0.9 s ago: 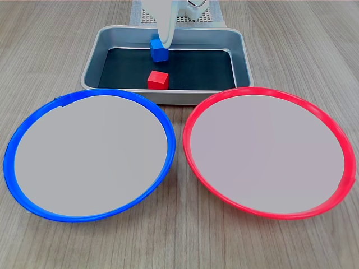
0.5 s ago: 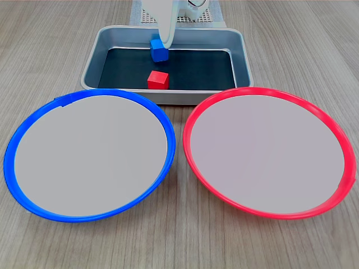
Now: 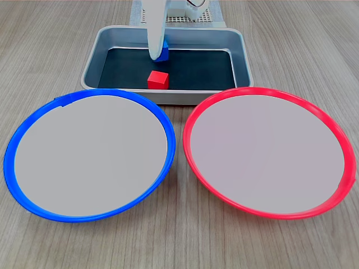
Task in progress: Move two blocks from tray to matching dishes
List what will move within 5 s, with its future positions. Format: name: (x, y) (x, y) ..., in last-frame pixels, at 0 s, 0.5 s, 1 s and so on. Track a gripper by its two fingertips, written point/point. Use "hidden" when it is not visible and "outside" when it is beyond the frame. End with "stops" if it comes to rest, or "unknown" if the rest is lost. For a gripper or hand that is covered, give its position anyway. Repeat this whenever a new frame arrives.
red cube: (158, 81) (159, 80) (168, 77) (168, 75) (179, 75) (240, 130) (276, 163) stops
white robot gripper: (155, 55)/(154, 59) (151, 80)/(150, 85) (161, 57)/(166, 64) (156, 64)/(174, 77) (168, 60)/(182, 75) (202, 71)/(215, 77) (182, 40)/(192, 41) (151, 19)/(171, 22) (141, 33)/(172, 33) (143, 39)/(170, 40) (145, 45)/(167, 47)

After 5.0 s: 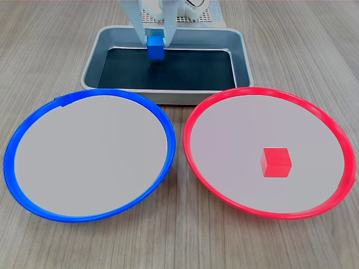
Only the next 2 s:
blue cube: (155, 48) (84, 129) (118, 151) (114, 152) (114, 152)
white robot gripper: (145, 45)/(167, 47) (86, 116)/(83, 131) (94, 119)/(89, 133) (160, 27)/(159, 30) (169, 44)/(169, 48)

